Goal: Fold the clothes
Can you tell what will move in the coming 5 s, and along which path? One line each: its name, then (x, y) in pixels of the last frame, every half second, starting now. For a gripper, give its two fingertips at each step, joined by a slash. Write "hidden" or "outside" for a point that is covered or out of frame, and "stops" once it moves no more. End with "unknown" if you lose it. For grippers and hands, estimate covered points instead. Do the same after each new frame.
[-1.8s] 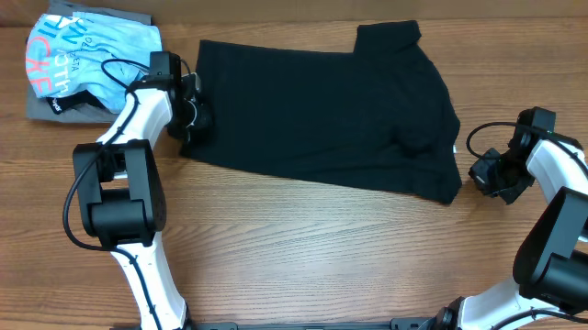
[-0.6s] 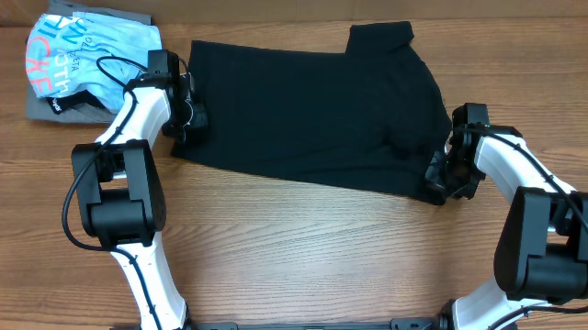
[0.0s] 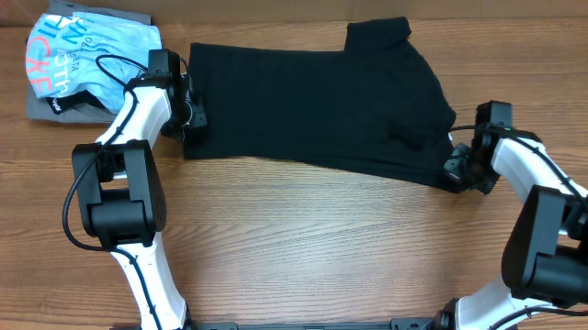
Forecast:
black t-shirt: (323, 106) (340, 110) (340, 110) (340, 110) (340, 110) (340, 110) (339, 110) (339, 110) (336, 110) stops
robot's left gripper: (193, 127)/(195, 127) (183, 131)/(183, 131) (184, 117)/(189, 115) (208, 117)/(230, 112) (219, 103)/(243, 102) (226, 116)/(249, 117) (236, 120)/(241, 121) (235, 120)/(236, 120) (227, 115)/(227, 115) (218, 115)/(218, 115) (218, 115)/(218, 115)
robot's right gripper: (460, 179)/(460, 179) (484, 161)/(499, 171) (476, 102)/(514, 130) (431, 107)/(467, 129) (420, 112)/(455, 132) (420, 112)/(455, 133) (421, 114)/(456, 134) (418, 112)/(454, 132) (399, 111)/(431, 133) (410, 120)/(440, 143) (418, 126)/(437, 140)

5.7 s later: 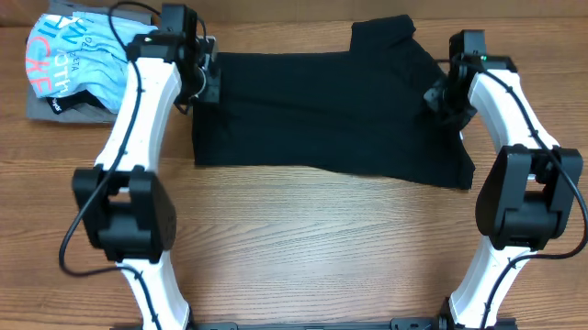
black t-shirt: (332, 107) (331, 107) (331, 106) (331, 106) (331, 106) (331, 106) (331, 106) (334, 110) (346, 124) (351, 129) (351, 131)
robot's left gripper: (208, 97)/(208, 97) (196, 94)/(197, 94) (194, 106)/(195, 106) (195, 100)/(200, 100) (186, 113)/(202, 113) (204, 133)/(204, 133) (208, 163)/(208, 163) (195, 186)/(195, 186) (189, 189)/(189, 189) (201, 125)/(202, 125) (227, 145)/(229, 145)
robot's right gripper: (438, 113)/(438, 113) (430, 91)/(430, 92) (424, 91)/(424, 91) (422, 97)/(426, 99) (413, 101)/(449, 120) (425, 132)/(434, 136) (443, 154)/(447, 156) (450, 164)/(450, 164) (464, 194)/(464, 194) (471, 159)/(476, 164) (467, 158)/(473, 163)

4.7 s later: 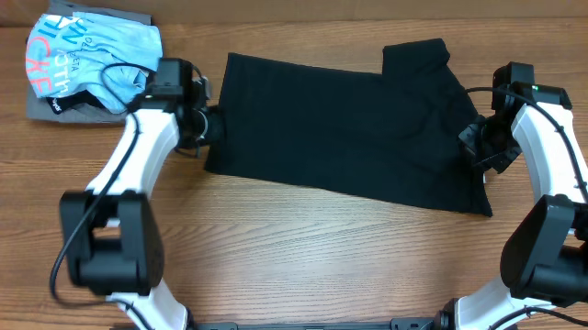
black t-shirt: (351, 129) (351, 132) (352, 134) (353, 138) (357, 148) (360, 157) stops
robot's left gripper: (220, 135)/(220, 135) (222, 151)/(223, 151) (218, 159)/(218, 159) (212, 191)/(212, 191) (194, 181)/(195, 181) (181, 85)/(223, 72) (209, 84)/(246, 82) (229, 73)/(263, 79) (243, 77)/(243, 77) stops
robot's right gripper: (468, 159)/(474, 163) (464, 162)/(469, 166) (443, 185)/(449, 190) (447, 202)/(447, 202) (470, 203)/(476, 210) (480, 86)/(517, 118) (460, 56)/(500, 74) (453, 59)/(492, 74) (429, 63)/(464, 75) (441, 72)/(452, 76) (454, 69)/(455, 69)

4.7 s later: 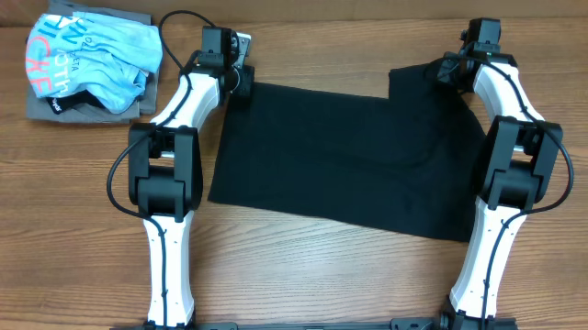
black t-shirt: (360, 157) (358, 160) (354, 170) (350, 183) (350, 187) (350, 188) (350, 189) (350, 189) (348, 192) (328, 191) (315, 189)
robot's left gripper: (243, 78)/(243, 78) (240, 89)/(240, 89) (229, 114)/(230, 114) (209, 135)/(209, 135) (223, 165)/(224, 165) (211, 176)/(214, 176) (204, 164)/(240, 162) (248, 166)/(256, 167) (246, 174)/(246, 174) (214, 167)/(214, 167) (161, 137)/(199, 125)
robot's right gripper: (449, 76)/(449, 76) (457, 81)/(458, 81) (471, 113)/(471, 113) (472, 149)/(472, 149) (473, 185)/(473, 185) (464, 192)/(485, 203) (456, 186)/(498, 209) (455, 156)/(473, 167) (432, 194)/(435, 196) (453, 188)/(455, 189) (474, 123)/(509, 147)

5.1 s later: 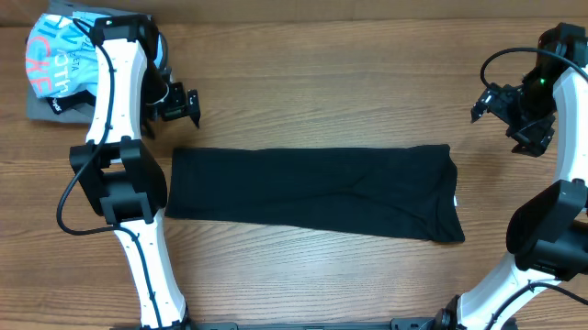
black t-shirt: (315, 189) (315, 189) (315, 189) (315, 189) (315, 189) (308, 188) (302, 188) (277, 184) (257, 179) (291, 183) (305, 183)
robot's left gripper: (154, 138)/(196, 126) (128, 148)/(165, 130) (139, 164)/(174, 143) (141, 175)/(174, 157) (158, 186)/(185, 169) (172, 184)/(191, 173) (188, 183)/(188, 182) (138, 147)/(138, 147) (147, 123)/(148, 123) (241, 120)/(242, 120) (300, 125)/(301, 125)
robot's right gripper: (472, 123)/(513, 150) (478, 121)/(520, 146) (478, 122)/(520, 147) (477, 122)/(520, 148) (477, 124)/(520, 150) (477, 123)/(520, 149) (476, 124)/(519, 150) (473, 116)/(514, 142) (473, 110)/(513, 136) stops

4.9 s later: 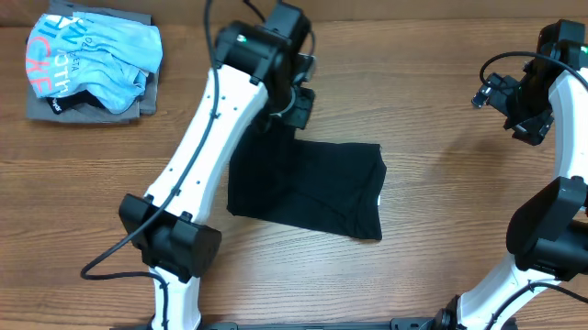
robot's left gripper: (294, 124)/(294, 124) (308, 138)/(309, 138) (330, 152)/(330, 152) (349, 160)/(353, 162) (328, 157)/(345, 163) (263, 132)/(289, 134) (314, 145)/(342, 154) (333, 171)/(358, 182) (347, 179)/(372, 192) (344, 177)/(369, 188) (349, 182)/(361, 187)

